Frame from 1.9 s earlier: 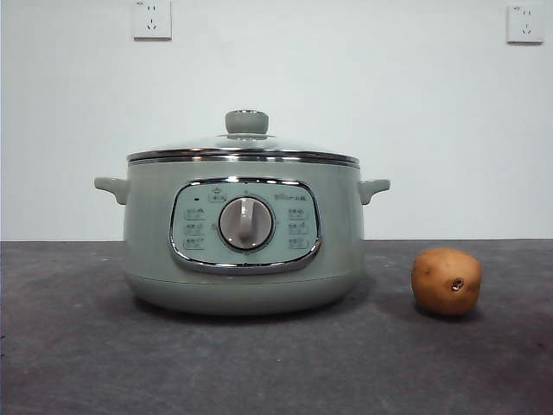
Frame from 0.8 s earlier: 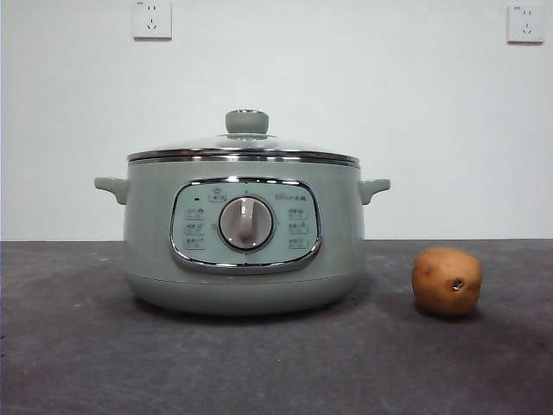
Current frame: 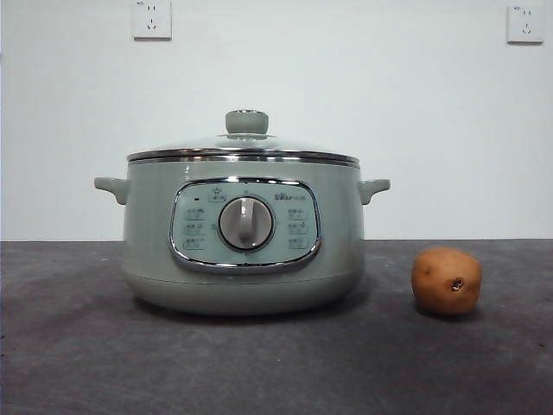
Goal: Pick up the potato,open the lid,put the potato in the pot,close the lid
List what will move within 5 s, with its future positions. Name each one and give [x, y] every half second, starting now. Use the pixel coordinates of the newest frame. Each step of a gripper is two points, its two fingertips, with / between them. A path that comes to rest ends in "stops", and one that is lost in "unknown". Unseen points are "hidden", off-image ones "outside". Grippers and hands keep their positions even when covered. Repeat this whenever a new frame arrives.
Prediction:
brown potato: [447, 281] [447, 281] [447, 281] [447, 281] [447, 281] [481, 245] [524, 157] [551, 92] [551, 90] [547, 88] [510, 78]
glass pot lid with green knob: [244, 145] [244, 145] [244, 145] [244, 145] [244, 145] [244, 145] [244, 145] [244, 145] [244, 145] [242, 141] [223, 118]
left gripper: outside [34, 82]/[0, 154] [75, 93]/[13, 165] [101, 69]/[41, 145] [93, 83]/[32, 158] [101, 94]/[35, 164] [209, 86]/[146, 128] [283, 103]/[222, 124] [279, 124]/[221, 136] [265, 123]/[229, 126] [248, 93]/[211, 97]
right gripper: outside outside [474, 111]/[551, 154] [399, 194]/[495, 217] [404, 285]/[501, 296] [445, 256]/[515, 246] outside outside outside outside [490, 78]/[532, 90]

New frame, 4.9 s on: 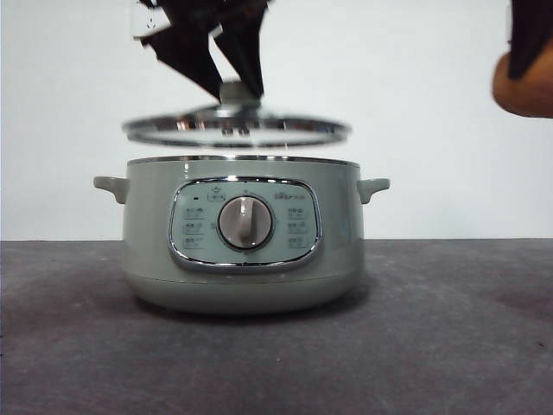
brown potato: [531, 80] [364, 69] hidden hidden hidden hidden hidden hidden hidden hidden hidden
glass pot lid with green knob: [237, 122] [124, 92] [78, 95] [62, 96] [87, 95] [162, 94] [221, 114] [238, 138] [245, 144] stops
left gripper: [261, 97]/[224, 101] [153, 69]/[117, 68] [106, 73]/[69, 73] [90, 74]/[53, 74] [112, 69]/[75, 69] [186, 63]/[148, 64] [248, 84]/[209, 85] [263, 115]/[225, 118] [267, 126]/[230, 130] [268, 126]/[231, 130] [263, 16]/[206, 44]
right gripper: [513, 79]/[551, 91] [324, 71]/[384, 88] [248, 166]/[309, 179] [203, 207]/[287, 222] [260, 67]/[347, 82] outside outside outside outside outside outside

